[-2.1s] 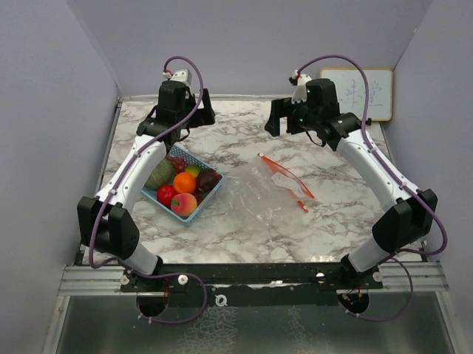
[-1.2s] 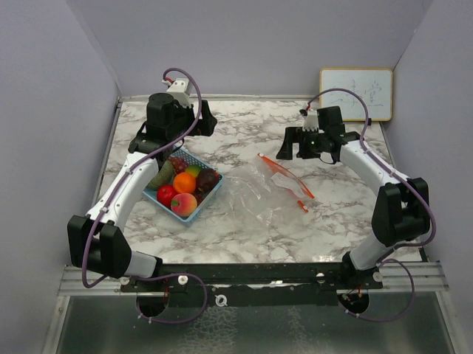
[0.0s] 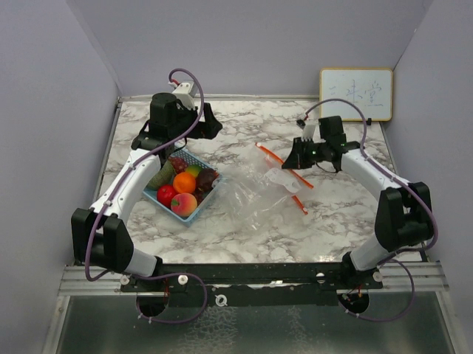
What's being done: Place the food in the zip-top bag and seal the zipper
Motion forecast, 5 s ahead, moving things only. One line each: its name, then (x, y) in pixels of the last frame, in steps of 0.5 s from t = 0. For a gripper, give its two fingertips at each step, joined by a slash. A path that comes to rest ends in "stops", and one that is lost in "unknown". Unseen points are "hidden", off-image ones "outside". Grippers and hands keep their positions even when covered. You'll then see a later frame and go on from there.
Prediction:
clear zip-top bag with orange zipper: (262, 186) (273, 140) (270, 132) (264, 141) (261, 143) (261, 146) (262, 145) (259, 139) (256, 131) (240, 125) (212, 117)
robot's left gripper: (203, 123)/(223, 126) (229, 113)/(238, 109) (254, 122)/(261, 114) (260, 121)/(267, 111) (263, 127)/(267, 123) (259, 128)/(259, 128) (258, 128)/(258, 128) (260, 128)/(260, 128) (235, 126)/(235, 126) (202, 122)/(202, 122) (189, 114)/(189, 114)
robot's right gripper: (283, 166)/(283, 166) (294, 125)/(295, 124) (277, 120)/(278, 120) (266, 131)/(266, 131) (262, 134)/(263, 133) (258, 124)/(268, 118) (254, 116)/(268, 109) (264, 123)/(272, 119) (292, 112)/(293, 111) (244, 114)/(256, 107) (223, 135)/(238, 120)

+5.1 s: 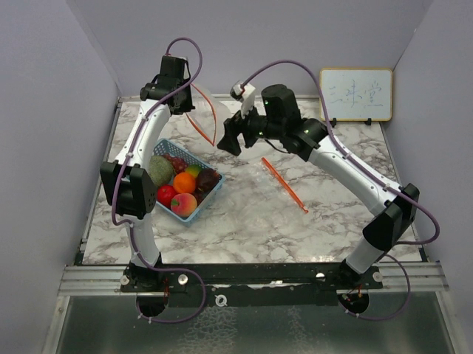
clear zip-top bag with orange zipper: (208, 116) (214, 121) (221, 129) (222, 130) (222, 130) (222, 130) stops
clear zip-top bag with orange zipper: (262, 202) (262, 202) (262, 202) (262, 202) (262, 202) (264, 202) (267, 203) (270, 204) (273, 204) (276, 205) (278, 205)
blue plastic basket: (178, 182) (178, 182) (178, 182) (179, 180) (180, 177) (183, 177) (187, 179) (191, 180) (195, 181) (199, 183) (201, 184)
dark purple fruit: (208, 179) (208, 179) (208, 179) (208, 179) (208, 179) (210, 178) (213, 178) (216, 178) (219, 178) (222, 178) (226, 174)
orange: (184, 183) (184, 183) (184, 183) (185, 181) (185, 179) (188, 180) (193, 182) (197, 183) (202, 185) (206, 186) (209, 187)
peach: (183, 204) (183, 204) (183, 204) (184, 203) (184, 202) (186, 203) (190, 204) (193, 206) (197, 207) (200, 209) (202, 209)
red apple: (167, 195) (167, 195) (167, 195) (168, 193) (170, 191) (173, 191) (177, 192) (180, 194) (184, 195) (188, 196) (190, 197)
green melon: (158, 172) (158, 172) (158, 172) (160, 170) (162, 167) (165, 167) (169, 168) (172, 169) (176, 169) (180, 170) (182, 170)
red grapes: (187, 178) (187, 178) (187, 178) (188, 176) (188, 172) (191, 173) (195, 175) (199, 177) (203, 179) (207, 181) (210, 182)
robot's left gripper: (188, 109)/(188, 109) (194, 129)/(194, 129) (197, 126)/(197, 126) (197, 126)/(197, 126) (197, 126)/(197, 126) (199, 127)/(199, 127) (200, 128)/(200, 128) stops
robot's right gripper: (219, 144)/(233, 129) (210, 178)/(224, 165) (203, 188)/(218, 172) (201, 192)/(216, 174) (204, 183)/(218, 168) (226, 201)/(242, 186) (221, 196)/(239, 178) (216, 202)/(232, 184) (219, 205)/(235, 187) (227, 195)/(232, 189) (211, 164)/(219, 155)

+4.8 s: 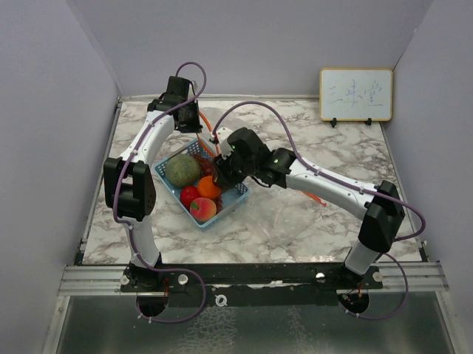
clear zip-top bag with orange zipper: (223, 133) (227, 133) (231, 134) (234, 135) (235, 133) (236, 131) (236, 132) (236, 133) (236, 133) (241, 136) (242, 136)
dark purple fruit: (224, 178) (231, 164) (241, 146) (246, 136) hidden hidden hidden (249, 139) hidden (255, 141) (256, 142)
robot's left gripper: (201, 131)/(201, 131) (209, 131)/(209, 131) (216, 135)/(216, 135) (220, 136)/(220, 136) (222, 125)/(222, 125) (222, 129)/(222, 129) (222, 130)/(222, 130) (222, 132)/(222, 132) stops
robot's right gripper: (220, 179)/(228, 171) (204, 143)/(212, 135) (216, 142)/(224, 135) (234, 132)/(247, 125) (216, 141)/(230, 125) (204, 190)/(217, 175) (202, 197)/(215, 183) (207, 182)/(211, 178) (195, 176)/(211, 158) (195, 196)/(211, 178) (200, 192)/(212, 179)

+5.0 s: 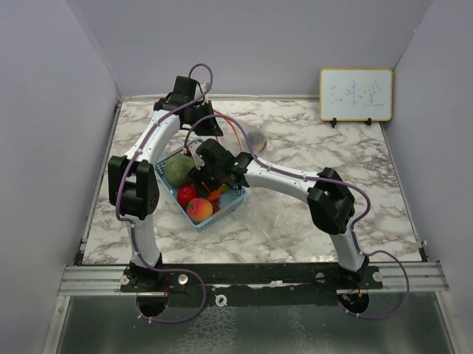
dark purple fruit: (256, 142) (256, 142) (256, 143) (256, 143) hidden (250, 140) (242, 139) (241, 140) (241, 140) (242, 141) hidden
orange: (210, 190) (216, 175) (222, 152) (229, 140) (248, 136) (253, 151) (249, 147) (247, 147) (247, 150) stops
peach: (200, 209) (200, 209) (200, 209) (200, 209) (200, 209) (200, 209) (200, 209) (200, 207) (200, 203) (203, 191) (215, 153)
robot's left gripper: (223, 134)/(223, 134) (223, 134)/(223, 134) (223, 135)/(223, 135) (224, 137)/(224, 137) (226, 136)/(226, 136) (232, 127)/(232, 127) (232, 129)/(232, 129) (234, 133)/(234, 133) stops
robot's right gripper: (200, 192)/(210, 180) (195, 162)/(208, 147) (220, 138)/(234, 128) (217, 140)/(230, 130) (234, 133)/(253, 122) (225, 133)/(247, 117) (195, 190)/(208, 166) (195, 215)/(207, 197) (199, 219)/(208, 206) (198, 199)/(207, 184) (219, 160)/(232, 146)

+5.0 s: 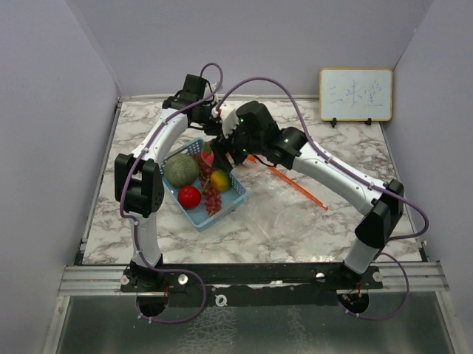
clear zip-top bag with orange zipper: (239, 139) (243, 140) (246, 137) (245, 138) (244, 138) (243, 142) (248, 142) (259, 141) (261, 141) stops
clear zip-top bag with orange zipper: (279, 207) (279, 207) (279, 207) (279, 207) (279, 207) (279, 207) (281, 208) (284, 211) (287, 215) stops
dark purple fruit: hidden hidden hidden hidden hidden (233, 153) (234, 152) (249, 145) (262, 143) (264, 144) hidden
orange: (247, 153) (248, 153) (253, 151) (254, 153) (255, 154) (253, 162) (254, 164) (264, 161) (276, 161) stops
peach: (214, 154) (239, 139) (248, 139) (251, 141) (254, 144) (256, 150) (256, 153) (257, 149) (260, 149) stops
robot's left gripper: (234, 135)/(234, 135) (233, 136)/(233, 136) (233, 138)/(233, 138) (236, 130)/(236, 130) (238, 131)/(238, 131) (244, 123)/(244, 123) (242, 131)/(242, 131) (242, 133)/(242, 133) (234, 133)/(234, 133) (244, 140)/(244, 140) (244, 140)/(244, 140)
robot's right gripper: (214, 164)/(226, 149) (234, 149)/(247, 139) (243, 144)/(260, 133) (233, 135)/(254, 120) (223, 145)/(242, 128) (246, 129)/(272, 120) (245, 129)/(270, 122) (266, 127)/(291, 123) (282, 121)/(307, 117) (254, 111)/(275, 100) (207, 170)/(224, 151)

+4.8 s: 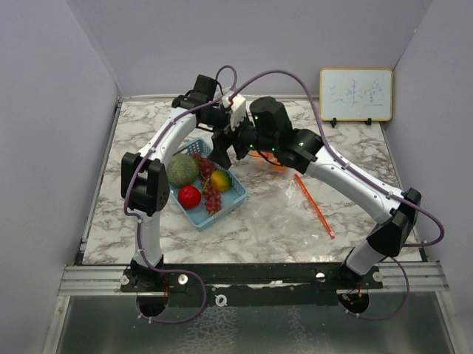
yellow-green mango: (220, 181) (220, 182) (217, 183) (213, 182) (213, 165) (225, 145) (248, 136) hidden hidden (276, 148) (276, 148)
robot's right gripper: (209, 156)/(226, 136) (203, 189)/(219, 173) (210, 189)/(226, 173) (209, 187)/(223, 173) (216, 176)/(220, 172) (229, 144)/(235, 139) (255, 130)/(260, 127) (253, 131)/(269, 120) (200, 181)/(212, 164) (188, 202)/(199, 189) (184, 202)/(197, 189)

